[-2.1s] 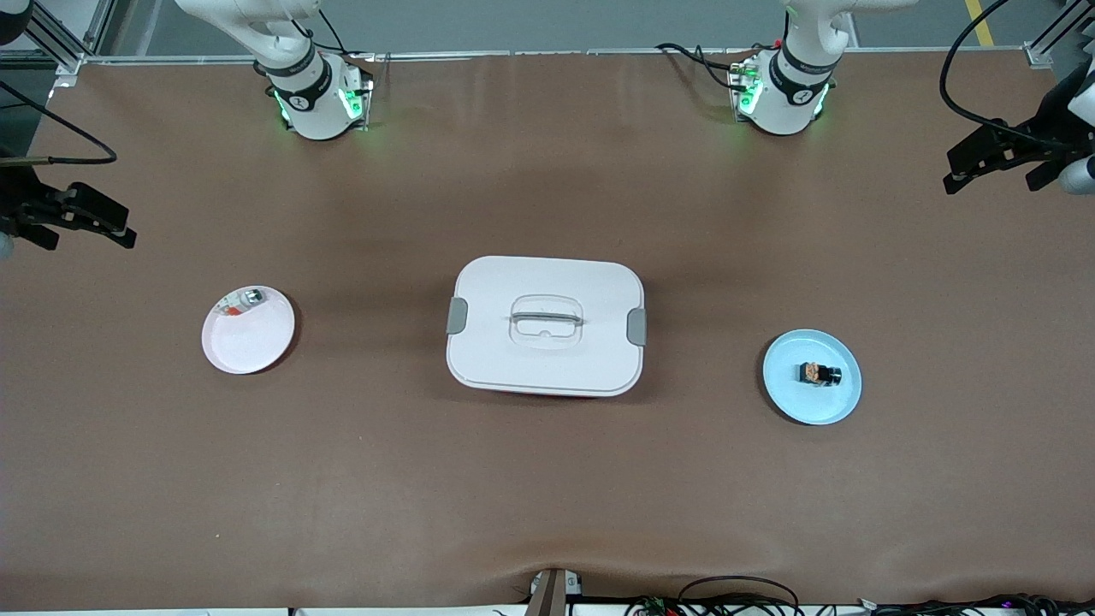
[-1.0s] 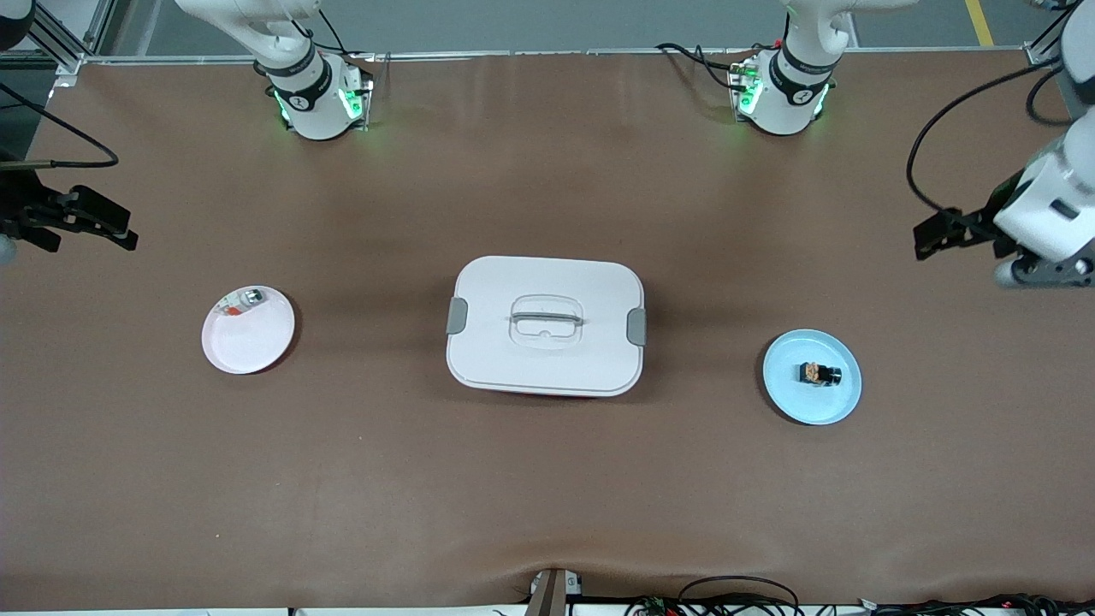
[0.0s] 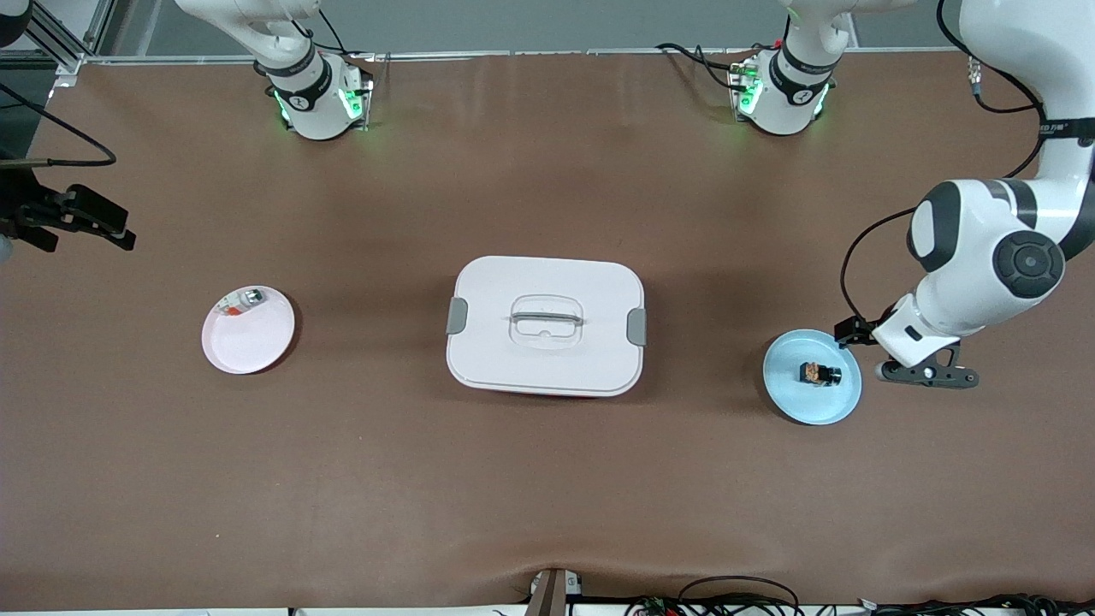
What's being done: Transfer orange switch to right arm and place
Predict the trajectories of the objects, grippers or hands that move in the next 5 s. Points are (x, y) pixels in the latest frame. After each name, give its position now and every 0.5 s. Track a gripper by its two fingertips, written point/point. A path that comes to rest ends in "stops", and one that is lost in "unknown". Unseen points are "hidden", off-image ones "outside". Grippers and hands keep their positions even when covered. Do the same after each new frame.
orange and black switch: (821, 373) (821, 373) (821, 373) (821, 373) (821, 373) (819, 372) (781, 356) (744, 341) (705, 324) (606, 280) (528, 248)
robot's left gripper: (844, 344)/(898, 349) (823, 361)/(873, 367) (809, 366)/(856, 372) (805, 368)/(850, 375) (804, 373)/(840, 379) (804, 379)/(840, 384) (786, 371)/(825, 372) (753, 354)/(793, 347) (692, 330)/(730, 314) (597, 287)/(628, 261) (513, 256)/(534, 222)
robot's right gripper: (59, 245)/(130, 244) (59, 246)/(131, 244) (62, 248)/(133, 246) (62, 248)/(133, 246) (62, 248)/(133, 246) (61, 248)/(133, 246) (62, 248)/(133, 246) (75, 248)/(147, 244) (119, 240)/(191, 231) (182, 220)/(247, 209) (267, 217)/(319, 203)

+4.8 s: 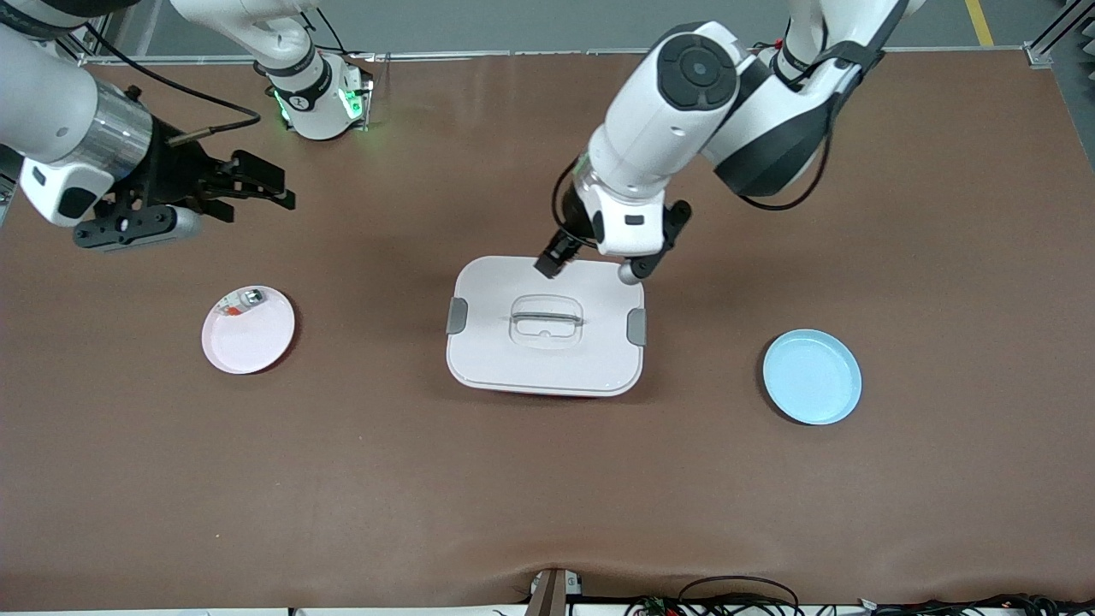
orange and black switch: (549, 262) (497, 230) (476, 232) (467, 229) (467, 228) (465, 228) (464, 228) (464, 228) (464, 229) (462, 232) (429, 228)
robot's left gripper: (545, 270)/(570, 239) (490, 244)/(505, 206) (470, 250)/(478, 209) (464, 248)/(472, 208) (465, 249)/(472, 209) (462, 247)/(470, 206) (461, 245)/(469, 205) (461, 245)/(469, 205) (461, 246)/(469, 205) (465, 257)/(474, 201) (498, 282)/(505, 224)
robot's right gripper: (235, 214)/(292, 202) (311, 215)/(354, 201) (373, 211)/(411, 195) (416, 220)/(451, 205) (436, 234)/(468, 225) (451, 225)/(484, 213) (460, 226)/(483, 219) (469, 224)/(481, 219) (469, 224)/(481, 219) (468, 225)/(479, 221) (432, 218)/(447, 212)

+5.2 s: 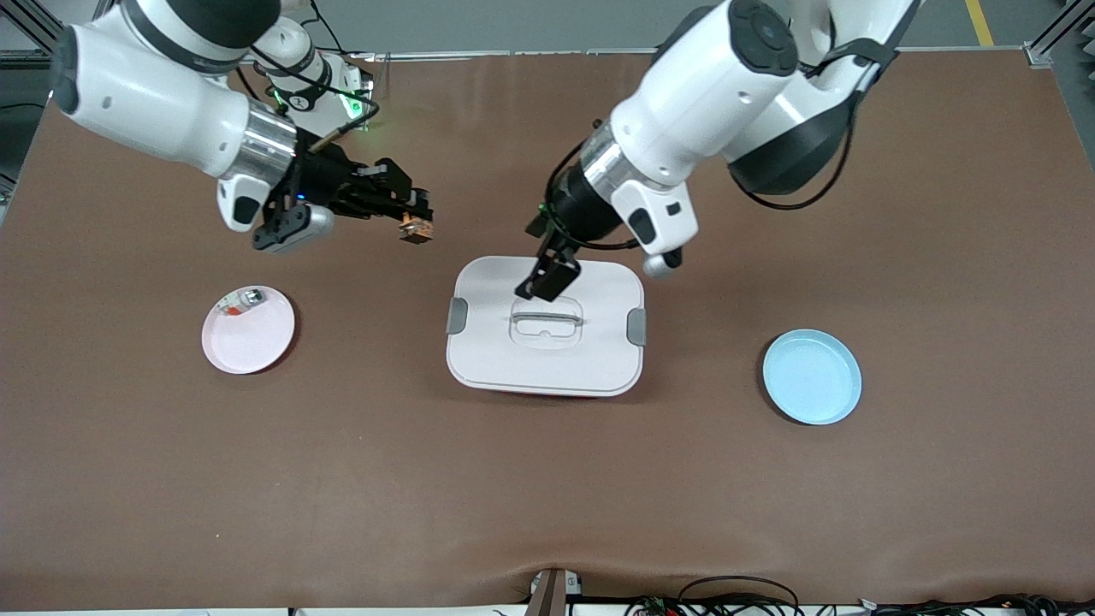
orange and black switch: (414, 226) (343, 247) (273, 260) (250, 284) (239, 311) (233, 329) (237, 332) (243, 333) stops
robot's left gripper: (523, 294)/(533, 237) (633, 292)/(669, 247) (762, 299)/(814, 261) (874, 284)/(937, 255) (925, 273)/(997, 252) (937, 244)/(1011, 227) (929, 246)/(1001, 230) (931, 243)/(1004, 227) (927, 243)/(1000, 228) (916, 243)/(991, 235) (913, 245)/(988, 239)
robot's right gripper: (409, 215)/(424, 209) (329, 239)/(348, 227) (254, 262)/(269, 245) (203, 294)/(214, 275) (201, 329)/(209, 311) (226, 332)/(232, 316) (225, 339)/(230, 323) (232, 342)/(237, 326) (238, 341)/(242, 325) stops

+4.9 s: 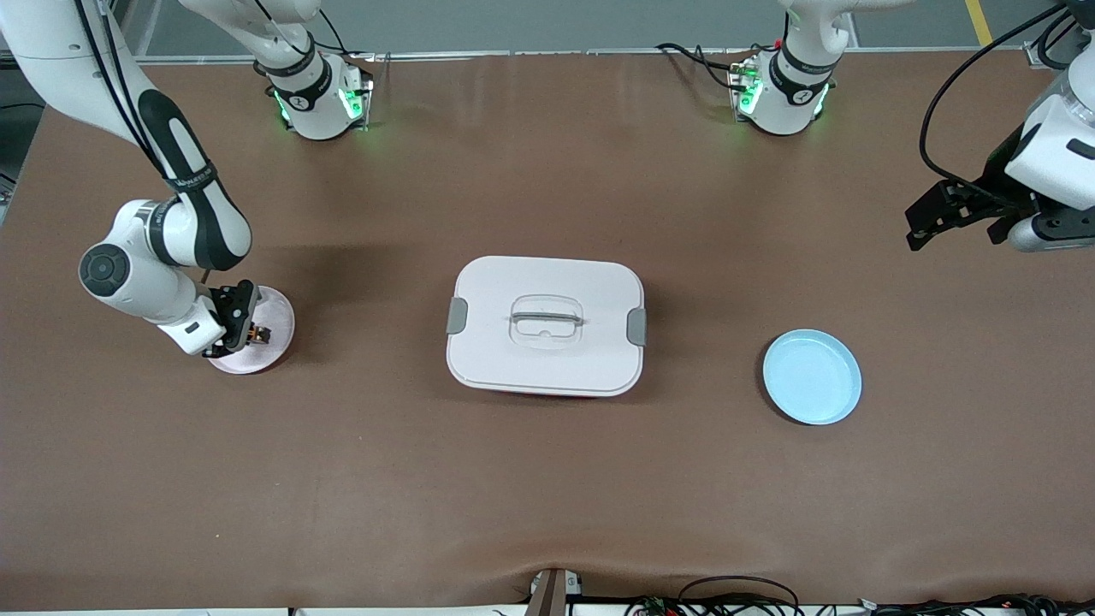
robot's left gripper: (913, 245)/(988, 239) (915, 244)/(990, 237) (919, 221)/(995, 218) (932, 205)/(1010, 202) (925, 205)/(1002, 202) (923, 206)/(999, 203) (913, 208)/(987, 206) (909, 199)/(984, 198) (910, 192)/(985, 191) (909, 187)/(984, 186) (909, 180)/(985, 179)
robot's right gripper: (242, 342)/(246, 325) (234, 359)/(245, 317) (240, 360)/(250, 317) (233, 345)/(255, 305) (218, 332)/(257, 306) (201, 328)/(249, 319) (185, 312)/(236, 304) (154, 287)/(212, 278) (101, 269)/(167, 259) (74, 257)/(145, 247) (64, 255)/(138, 244)

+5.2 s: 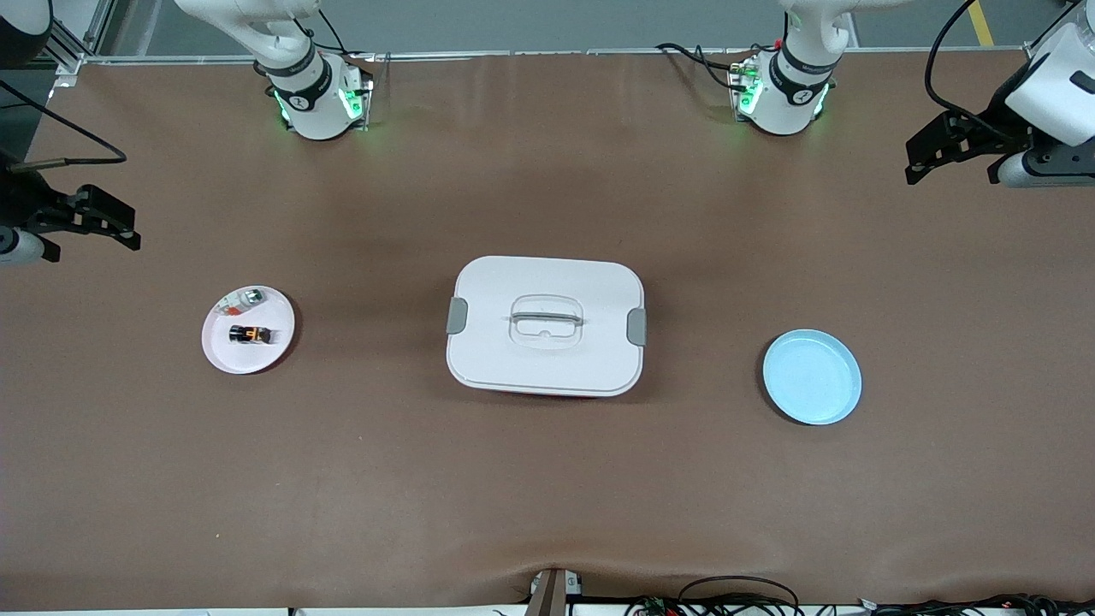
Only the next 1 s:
robot's right gripper: (62, 255)/(136, 244) (33, 252)/(111, 243) (37, 246)/(113, 239)

